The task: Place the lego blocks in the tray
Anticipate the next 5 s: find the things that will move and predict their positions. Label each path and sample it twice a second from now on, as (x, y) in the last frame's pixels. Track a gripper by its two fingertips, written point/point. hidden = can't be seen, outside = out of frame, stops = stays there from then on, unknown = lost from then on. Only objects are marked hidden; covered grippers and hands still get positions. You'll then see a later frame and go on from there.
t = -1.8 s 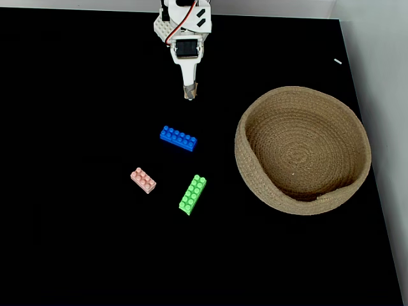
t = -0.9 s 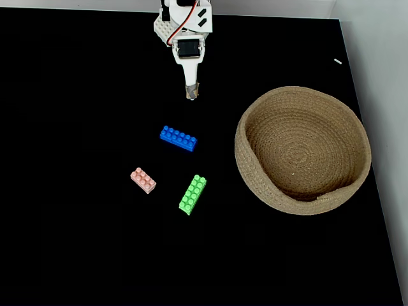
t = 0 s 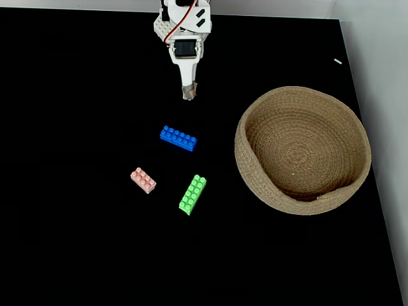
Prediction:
blue lego block: (178, 138) (178, 138) (178, 138) (178, 138) (178, 138) (189, 126) (225, 119) (274, 119) (275, 130) (266, 140) (266, 140)
white robot gripper: (189, 99)/(190, 96) (178, 111)/(185, 101) (168, 122)/(180, 107) (159, 134)/(176, 114) (164, 140)/(176, 121) (176, 131)/(183, 118) (213, 125)/(216, 115) (262, 126)/(263, 117) (243, 134)/(249, 117) (190, 144)/(207, 119) (139, 163)/(168, 136)

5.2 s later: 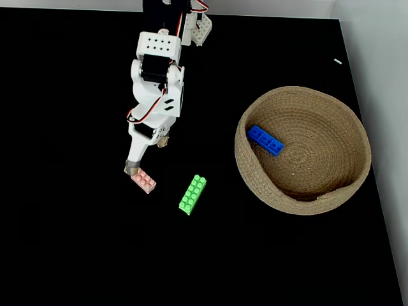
pink lego block: (143, 180) (143, 180) (148, 175) (166, 146) (231, 124) (269, 141) (271, 160) (272, 167) stops
white robot gripper: (131, 173)/(162, 145) (127, 192)/(159, 162) (142, 183)/(156, 167) (163, 154)/(174, 141) (231, 122)/(238, 108) (254, 127)/(255, 110) (211, 149)/(204, 129) (189, 174)/(175, 149) (188, 190)/(171, 160) (187, 193)/(171, 166) (186, 194)/(170, 165)

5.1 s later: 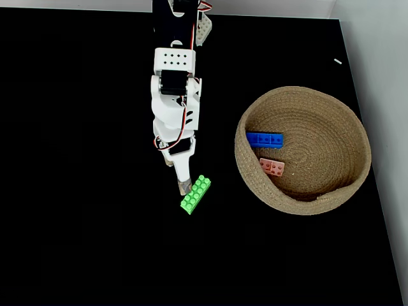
green lego block: (196, 194) (196, 194) (197, 194) (195, 191) (206, 173) (237, 137) (269, 117) (300, 156) (298, 175) stops
white robot gripper: (186, 194)/(170, 165) (208, 201)/(192, 171) (221, 206)/(203, 177) (201, 204)/(188, 181) (210, 181)/(202, 167) (238, 147)/(235, 134) (257, 123)/(259, 108) (231, 131)/(242, 112) (195, 110)/(198, 108) (184, 97)/(184, 94) (184, 88)/(183, 85)

